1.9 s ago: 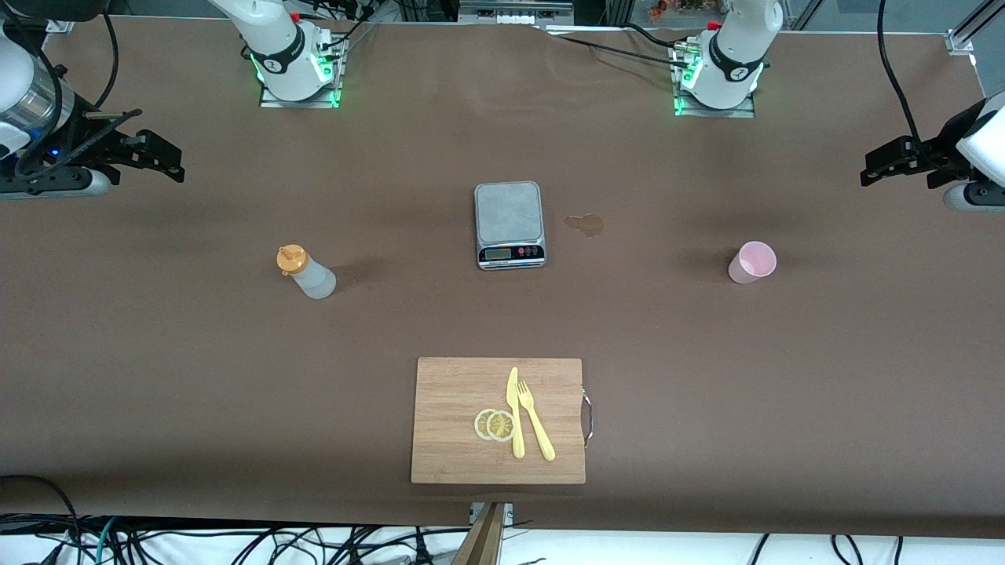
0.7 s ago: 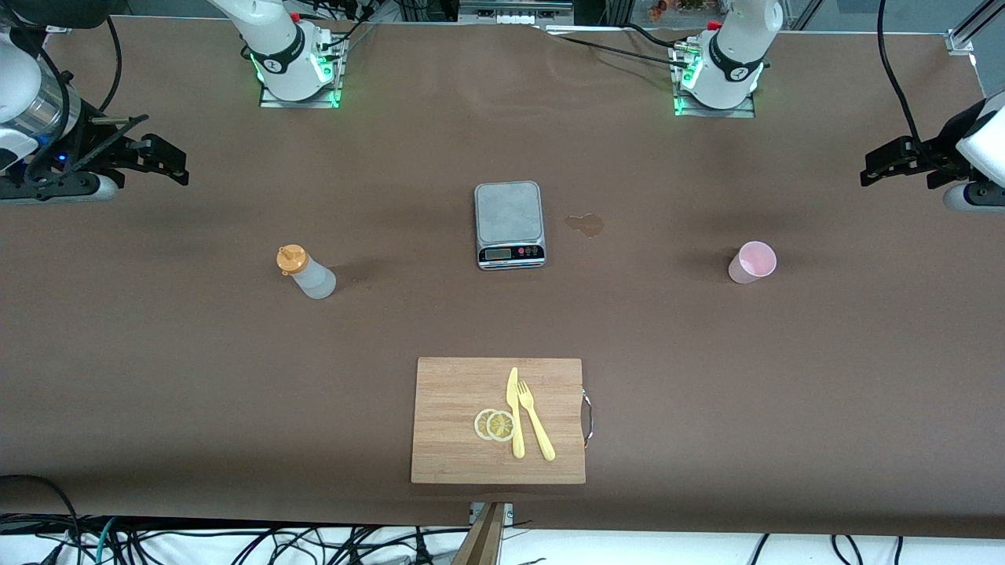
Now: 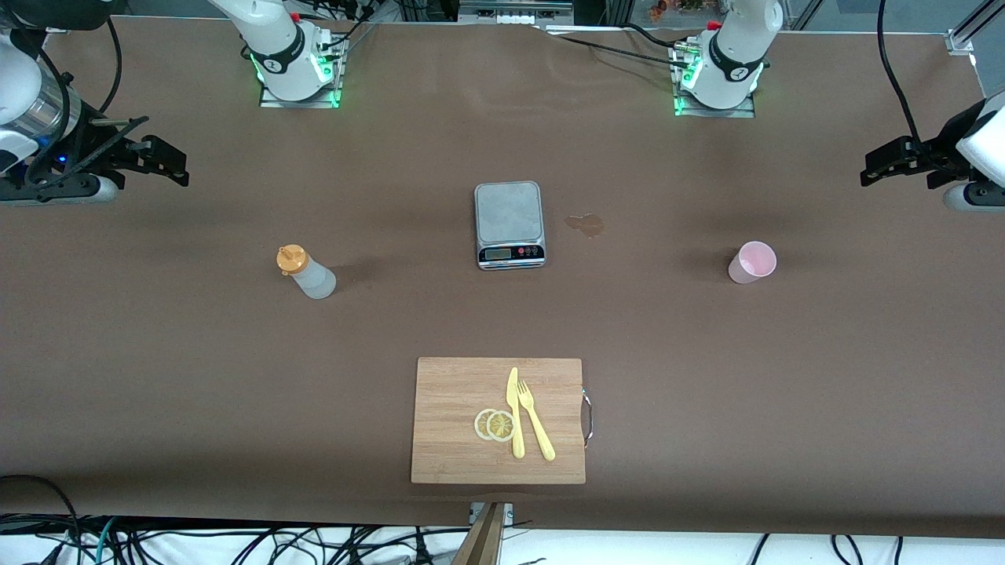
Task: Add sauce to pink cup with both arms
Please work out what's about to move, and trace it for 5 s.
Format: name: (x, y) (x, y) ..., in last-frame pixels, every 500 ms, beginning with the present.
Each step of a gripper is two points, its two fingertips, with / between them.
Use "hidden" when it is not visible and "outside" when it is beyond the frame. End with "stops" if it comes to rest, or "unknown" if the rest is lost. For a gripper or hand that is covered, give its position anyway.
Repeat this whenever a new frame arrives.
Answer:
robot's left gripper: (865, 180)/(926, 182) (865, 180)/(926, 182) (862, 180)/(924, 182) (862, 183)/(923, 185) (844, 211)/(901, 213) (809, 237)/(858, 238) (781, 247)/(824, 246) (770, 252)/(811, 250) (761, 260)/(801, 257) (757, 264)/(777, 262) (764, 266)/(766, 266)

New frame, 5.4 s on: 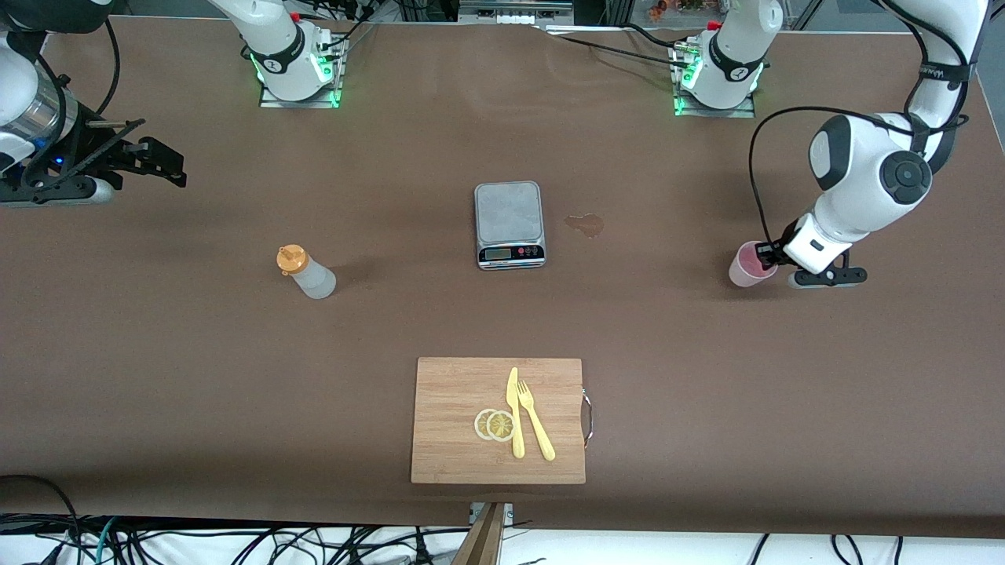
pink cup: (752, 264) (634, 237) (555, 208) (534, 199) (521, 198) (511, 198) stops
robot's left gripper: (762, 266)/(764, 266) (645, 239)/(647, 240) (566, 208)/(568, 208) (547, 202)/(549, 202) (535, 197)/(537, 197) (524, 198)/(526, 198) (516, 193)/(518, 193) (517, 202)/(519, 202) (512, 209)/(533, 210) (505, 205)/(547, 206) (537, 214)/(582, 210)
robot's right gripper: (122, 184)/(181, 182) (122, 184)/(181, 182) (122, 184)/(180, 182) (122, 184)/(181, 182) (122, 184)/(181, 182) (123, 184)/(181, 182) (123, 184)/(181, 182) (123, 184)/(182, 182) (122, 184)/(181, 181) (128, 173)/(187, 168) (125, 167)/(183, 154)

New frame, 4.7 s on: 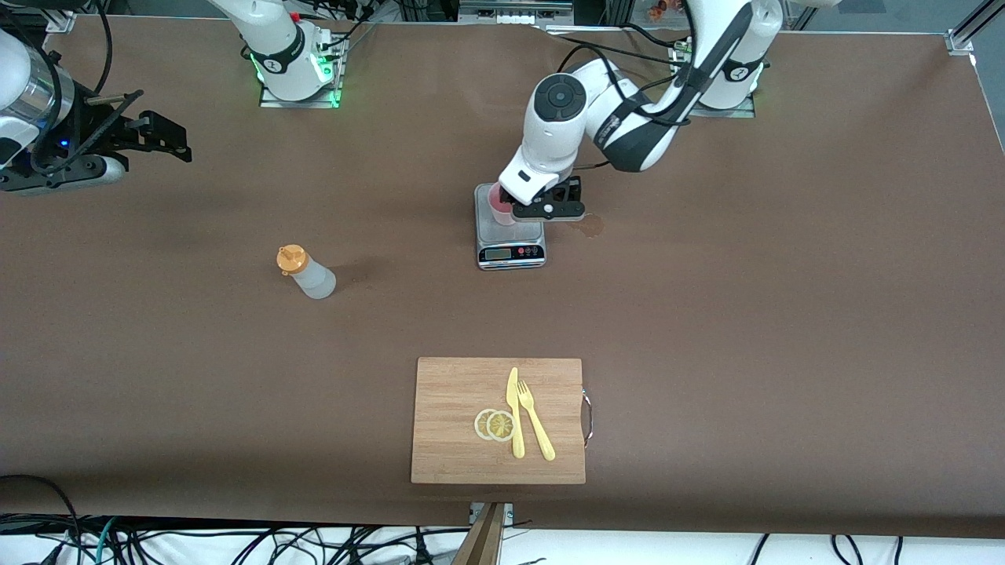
sauce bottle with orange cap: (308, 273) (308, 273) (308, 273) (308, 273) (308, 273) (308, 273) (308, 273) (308, 273) (308, 274) (311, 277) (328, 268)
robot's left gripper: (514, 206)/(556, 205) (558, 221)/(603, 214) (648, 224)/(698, 210) (749, 218)/(803, 206) (822, 200)/(879, 189) (839, 202)/(896, 190) (854, 199)/(912, 187) (861, 195)/(920, 186) (866, 193)/(924, 183) (871, 193)/(930, 182) (873, 190)/(933, 180)
robot's right gripper: (129, 166)/(187, 157) (122, 169)/(179, 152) (128, 189)/(172, 150) (156, 215)/(177, 163) (205, 249)/(208, 199) (262, 269)/(258, 226) (284, 278)/(282, 237) (307, 284)/(305, 245) (321, 281)/(320, 260) (324, 285)/(321, 264) (341, 278)/(337, 260)

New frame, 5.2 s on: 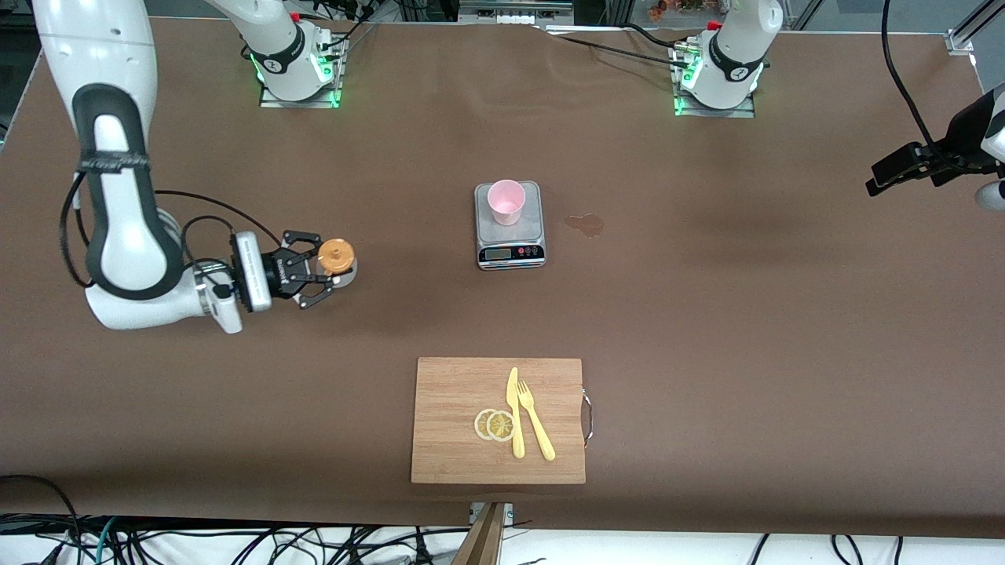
sauce bottle with orange cap: (336, 262) (379, 240) (419, 220) (427, 220) (433, 216) (439, 210) (443, 201) (442, 190) (441, 180) stops
robot's left gripper: (871, 190)/(931, 180) (859, 188)/(919, 181) (850, 184)/(911, 178) stops
robot's right gripper: (353, 268)/(349, 251) (402, 245)/(395, 227) (418, 230)/(412, 214) (419, 232)/(414, 215) (425, 228)/(421, 211) (439, 214)/(436, 197) (437, 210)/(435, 194) (430, 196)/(430, 180) stops

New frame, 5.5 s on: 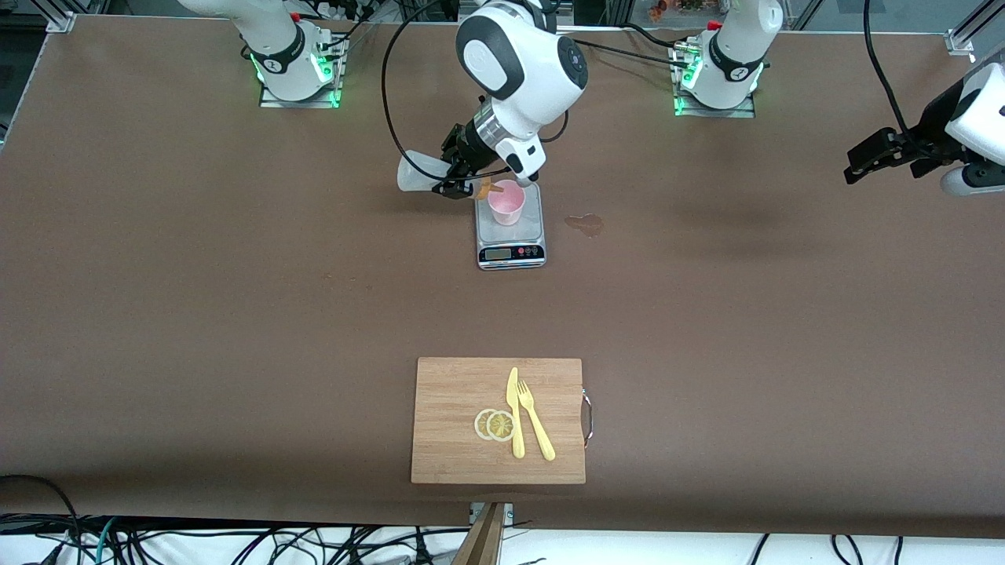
sauce bottle with orange cap: (443, 179) (440, 187) (437, 194) (431, 203) (405, 216) (378, 230) (341, 237) (311, 242) (301, 252) (297, 261) (292, 267)
robot's right gripper: (435, 192)/(435, 176) (433, 192)/(433, 176) (434, 196)/(436, 180) (434, 213)/(435, 195) (414, 230)/(411, 213) (396, 243)/(389, 226) (356, 243)/(347, 228) (323, 241)/(315, 227) (309, 261)/(304, 246) (311, 267)/(307, 253) (303, 277)/(296, 248)

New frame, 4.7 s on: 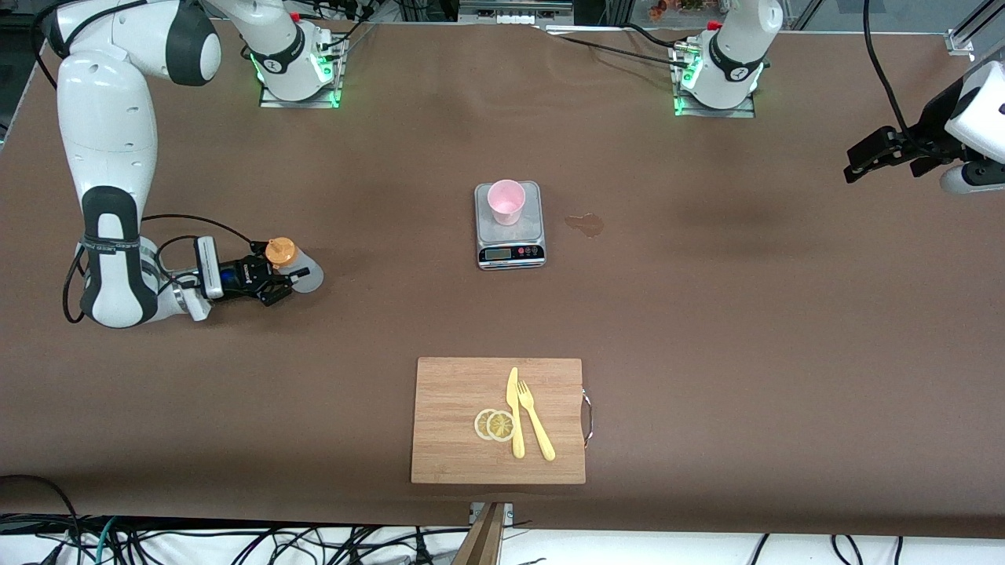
robot's right gripper: (310, 269)/(306, 254) (286, 284)/(280, 246) (222, 276)/(220, 235) (221, 275)/(217, 232) (212, 272)/(206, 227) (205, 272)/(201, 225) (189, 254)/(191, 207) (180, 240)/(191, 197) (163, 215)/(192, 181) (150, 207)/(195, 185) (142, 202)/(196, 189)

